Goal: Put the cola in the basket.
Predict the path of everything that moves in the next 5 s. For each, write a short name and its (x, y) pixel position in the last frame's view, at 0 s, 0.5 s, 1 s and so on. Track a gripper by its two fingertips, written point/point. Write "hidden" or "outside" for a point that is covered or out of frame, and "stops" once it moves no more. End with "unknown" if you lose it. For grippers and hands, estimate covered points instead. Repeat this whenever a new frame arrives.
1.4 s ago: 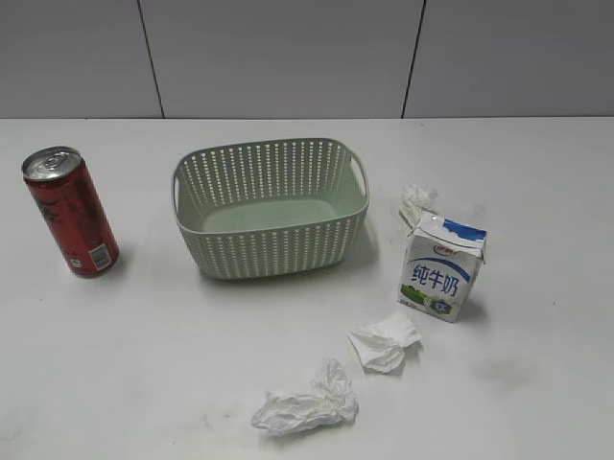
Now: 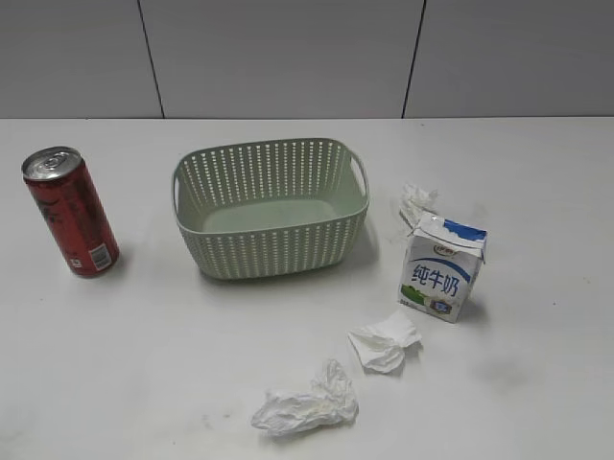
red cola can: (70, 212) (70, 212) (70, 212) (70, 212) (70, 212) (70, 212) (70, 212) (70, 212) (58, 191) (54, 144) (128, 100)
robot's left gripper: outside outside outside (9, 119)/(61, 139) (12, 154)/(71, 174) (17, 155)/(76, 176) (42, 176)/(96, 196) (48, 188)/(92, 204) (46, 183)/(91, 198) (16, 98)/(64, 116) (96, 36)/(142, 62)

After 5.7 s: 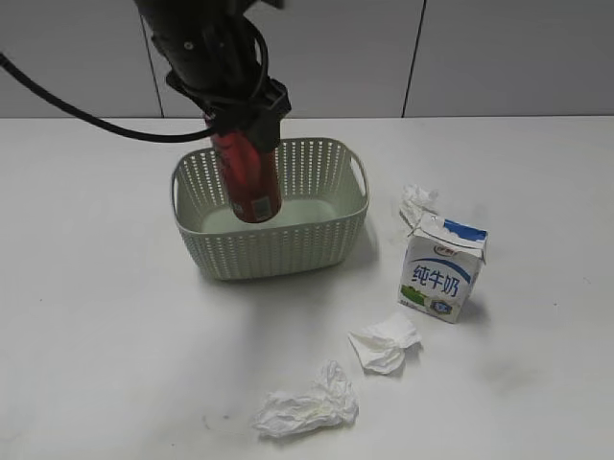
red cola can: (244, 165) (268, 175) stops
robot's left gripper: (235, 124)/(271, 150) (257, 145)/(290, 171) (257, 151)/(289, 176) (252, 151)/(289, 178) (239, 103)/(283, 134) (68, 59)/(119, 77) outside/(1, 93) outside outside outside outside

